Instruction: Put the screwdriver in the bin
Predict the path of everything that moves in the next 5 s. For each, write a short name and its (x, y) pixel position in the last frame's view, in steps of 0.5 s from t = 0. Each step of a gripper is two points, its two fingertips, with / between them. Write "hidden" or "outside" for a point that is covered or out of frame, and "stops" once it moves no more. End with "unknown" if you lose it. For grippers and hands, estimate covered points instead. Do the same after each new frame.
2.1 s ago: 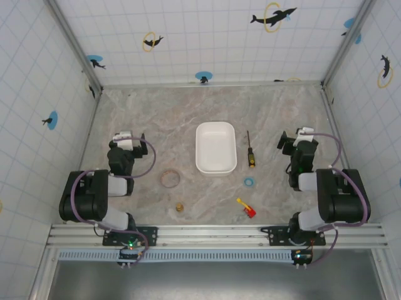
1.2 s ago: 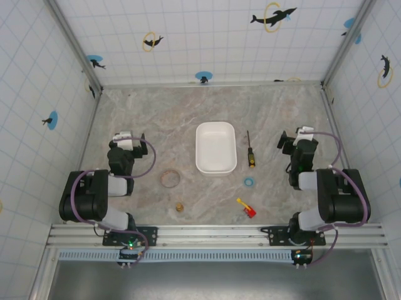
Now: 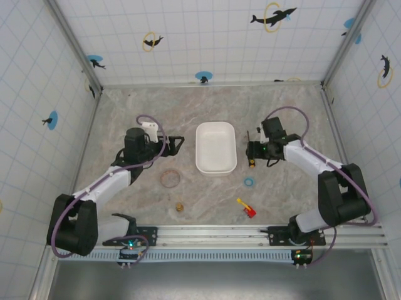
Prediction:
black and yellow screwdriver: (250, 152) (250, 152) (250, 152) (253, 140) (228, 125) (216, 143) (216, 147) (216, 150) stops
robot's left gripper: (167, 138)/(183, 139) (172, 145)/(187, 144) (171, 146)/(186, 145) (169, 146)/(185, 146) (164, 144)/(181, 144) (163, 145)/(180, 145) (162, 145)/(180, 145) (162, 145)/(180, 146) (162, 146)/(180, 146) (158, 139)/(177, 139) (132, 131)/(155, 130)
robot's right gripper: (247, 152)/(264, 153) (245, 157)/(257, 157) (248, 159)/(254, 159) (250, 150)/(255, 150) (227, 133)/(232, 132) (219, 155)/(224, 153) (216, 157)/(221, 155) (217, 158)/(222, 157) (215, 160)/(223, 159) (214, 155)/(228, 152) (263, 125)/(280, 124)

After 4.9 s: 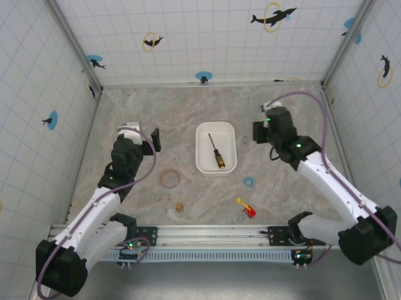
robot's left gripper: (134, 130)/(157, 129) (118, 139)/(142, 138) (110, 149)/(133, 146) (119, 140)/(141, 139) (121, 136)/(142, 135) stops
robot's right gripper: (252, 125)/(269, 123) (287, 135)/(303, 137) (292, 134)/(308, 138) (290, 134)/(305, 138) (291, 133)/(311, 139) stops

